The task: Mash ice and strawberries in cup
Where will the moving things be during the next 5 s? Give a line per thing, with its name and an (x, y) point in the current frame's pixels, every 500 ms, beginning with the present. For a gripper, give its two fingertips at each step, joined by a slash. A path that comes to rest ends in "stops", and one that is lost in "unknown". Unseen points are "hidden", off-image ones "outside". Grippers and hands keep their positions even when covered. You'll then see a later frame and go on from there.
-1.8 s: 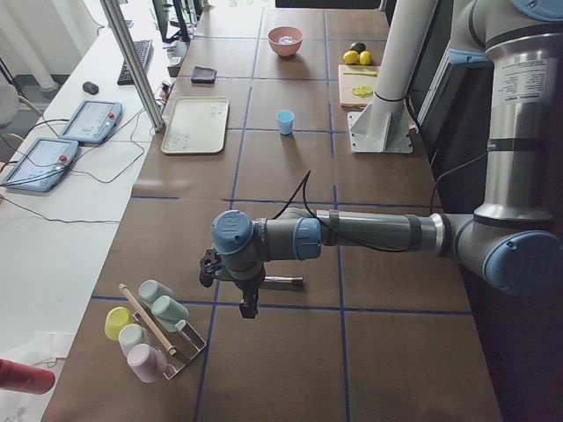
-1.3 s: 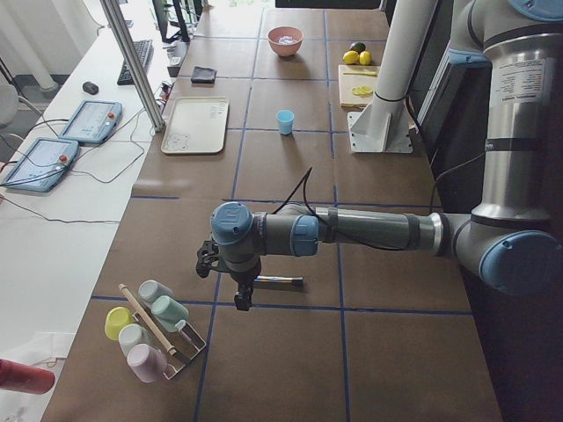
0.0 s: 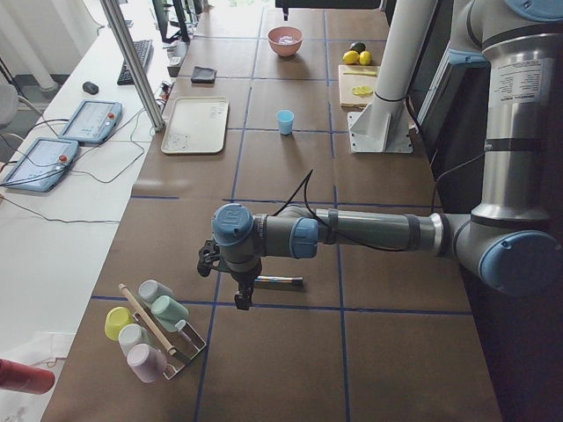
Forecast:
clear ice cube: (289, 40) (289, 40) (289, 40) (289, 40) (289, 40) (289, 40) (290, 51) (293, 68) (295, 85) (289, 106) hidden
robot's left gripper: (250, 305)/(257, 274) (250, 304)/(257, 274) (250, 303)/(256, 273) (250, 303)/(257, 273) (250, 303)/(257, 273) (256, 300)/(261, 269) (258, 298)/(264, 267) stops
robot's right gripper: (286, 21)/(287, 16) (287, 36)/(290, 30) (289, 41)/(292, 34) (289, 42)/(292, 36) (289, 43)/(292, 38) (289, 42)/(291, 40) (291, 37)/(292, 35) (293, 50)/(294, 49) (294, 90)/(296, 88) (288, 112)/(290, 110) (286, 114)/(289, 112)

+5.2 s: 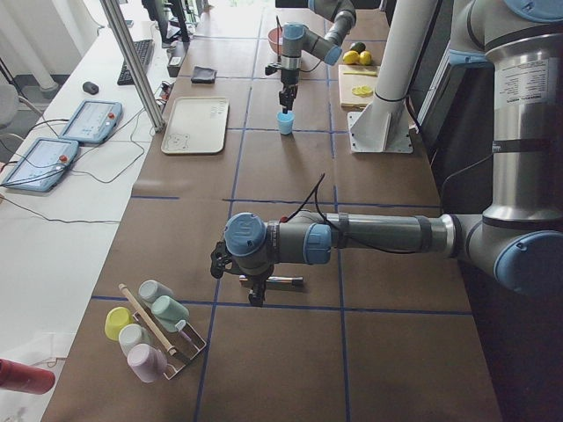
clear ice cube: hidden hidden hidden (286, 40) (286, 40) (286, 40) (286, 40) (286, 40) (286, 42) (288, 54) (290, 65)
robot's right gripper: (285, 114)/(289, 112) (278, 101)/(286, 95) (276, 68)/(280, 62) (279, 47)/(279, 39) (283, 38)/(280, 30) (288, 39)/(286, 31) (288, 41)/(286, 34) (287, 42)/(286, 37) (286, 41)/(286, 38) (287, 38)/(287, 36) (288, 60)/(289, 59)

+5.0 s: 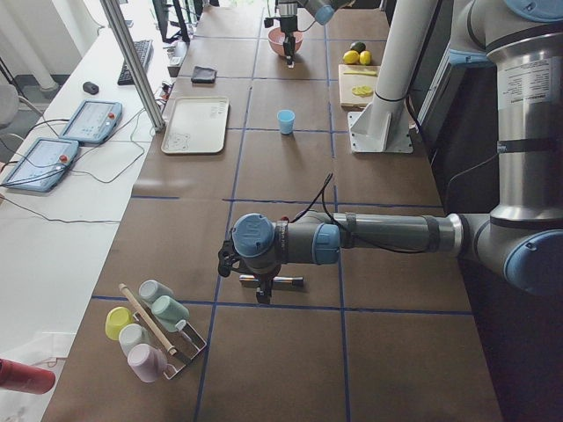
clear ice cube: (290, 66) (291, 88) (291, 103) hidden hidden hidden hidden hidden hidden hidden hidden
robot's right gripper: (289, 63)/(290, 62) (293, 97)/(295, 96) (291, 107)/(293, 105) (289, 111)/(291, 109) (287, 113)/(289, 111) (282, 110)/(288, 104) (273, 73)/(277, 67) (280, 47)/(280, 40) (283, 38)/(283, 30) stops

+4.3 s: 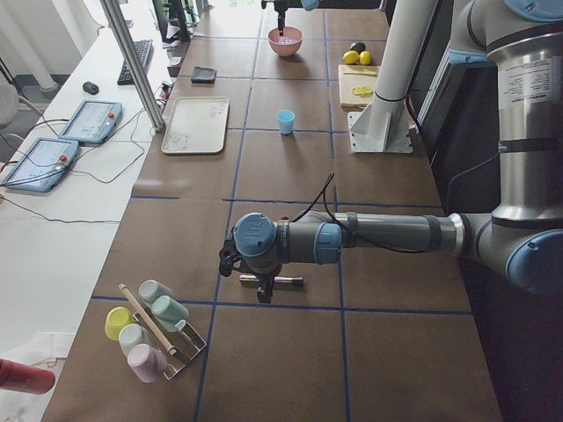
clear ice cube: (281, 41) (281, 41) (281, 41) (281, 41) (281, 41) (282, 42) (284, 47) (285, 51) (293, 72) hidden hidden
robot's right gripper: (282, 37)/(283, 28) (280, 39)/(283, 30) (279, 42)/(281, 34) (280, 43)/(282, 36) (281, 44)/(282, 38) (281, 44)/(282, 41) (280, 37)/(281, 35) (283, 49)/(284, 48) (295, 74)/(296, 73) (295, 95)/(297, 94) (287, 107)/(289, 105)

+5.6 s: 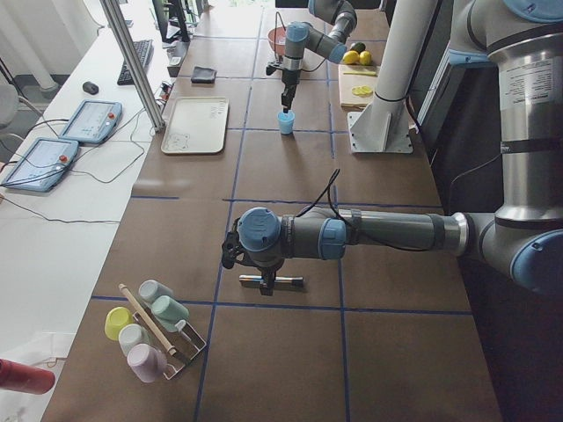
robot's left gripper: (272, 287)/(276, 256) (272, 286)/(276, 255) (272, 266)/(274, 238) (276, 247)/(278, 224) (282, 227)/(282, 206) (282, 228)/(283, 208) (283, 231)/(284, 212) (284, 225)/(284, 217) (275, 183)/(274, 177) (278, 124)/(276, 118) (283, 110)/(281, 104)
robot's right gripper: (285, 113)/(288, 110) (283, 103)/(289, 96) (274, 62)/(281, 56) (272, 40)/(276, 34) (274, 36)/(277, 29) stops

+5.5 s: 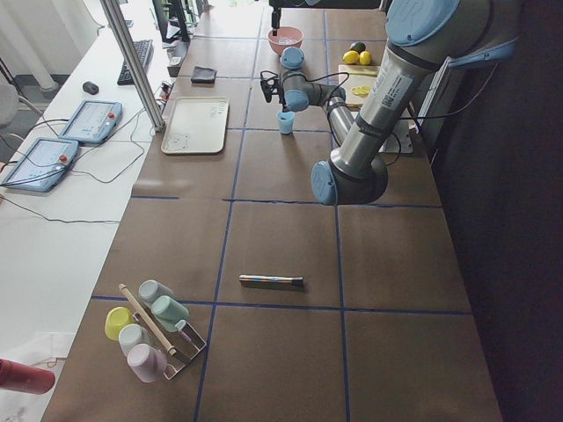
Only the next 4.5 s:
robot's left gripper: (283, 111)/(281, 104) (280, 115)/(274, 98) (254, 155)/(253, 134) (243, 230)/(249, 208) (243, 274)/(249, 250) (255, 287)/(258, 263) (259, 289)/(261, 265) (261, 291)/(263, 267) stops

